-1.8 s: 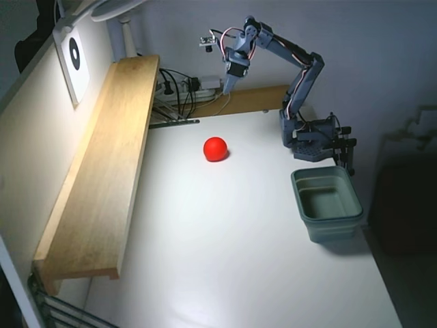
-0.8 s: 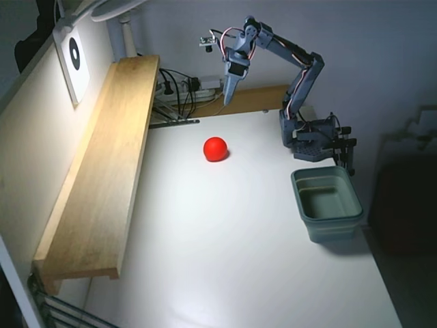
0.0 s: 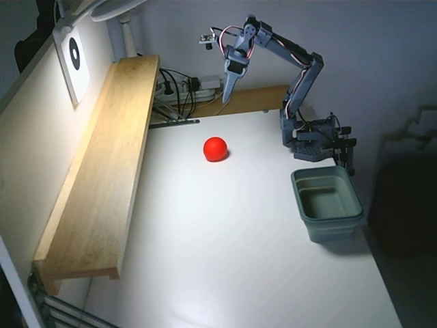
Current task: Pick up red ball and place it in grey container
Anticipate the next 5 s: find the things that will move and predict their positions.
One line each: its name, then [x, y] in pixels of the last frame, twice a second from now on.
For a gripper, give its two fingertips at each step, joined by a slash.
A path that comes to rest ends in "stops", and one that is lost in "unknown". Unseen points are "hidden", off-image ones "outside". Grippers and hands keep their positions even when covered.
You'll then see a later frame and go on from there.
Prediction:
gripper: [224, 92]/[222, 105] [225, 90]/[220, 103] [223, 92]/[219, 105] [215, 96]/[210, 109] [211, 101]/[205, 114] [214, 116]/[208, 129] [217, 132]/[212, 146] [217, 140]/[212, 154] [217, 145]/[212, 159] [214, 145]/[209, 160] [214, 147]/[210, 157]

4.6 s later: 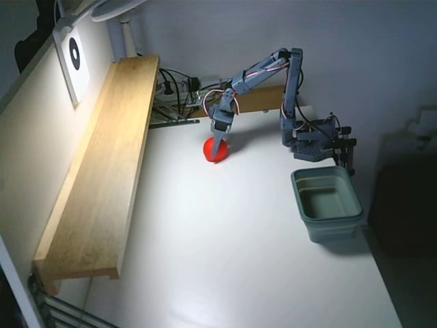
red ball: [215, 149] [215, 148] [214, 145] [210, 128] [200, 103] [193, 94] [200, 107] [235, 119] [284, 127] [333, 134] [321, 137]
gripper: [214, 145]/[209, 160] [214, 147]/[210, 156] [214, 147]/[210, 156] [208, 129]/[205, 138] [204, 104]/[200, 113] [192, 88]/[188, 96] [192, 109]/[197, 117] [216, 128]/[231, 135] [262, 141]/[286, 145] [320, 143]/[346, 141] [295, 144]/[321, 144]

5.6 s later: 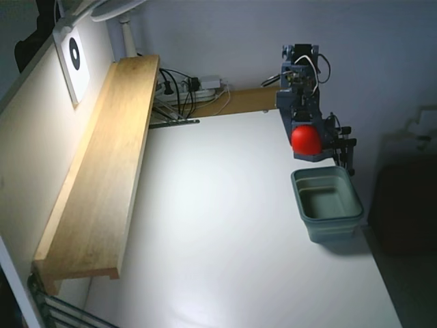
red ball: [307, 140] [306, 147] [307, 159] [324, 191] stops
gripper: [294, 148]/[320, 148] [295, 155]/[320, 155] [295, 166]/[324, 167] [295, 165]/[332, 166] [289, 164]/[325, 166] [263, 156]/[290, 160] [235, 139]/[249, 144] [221, 119]/[226, 123] [219, 102]/[220, 104] [221, 94]/[221, 94] [222, 93]/[222, 93]

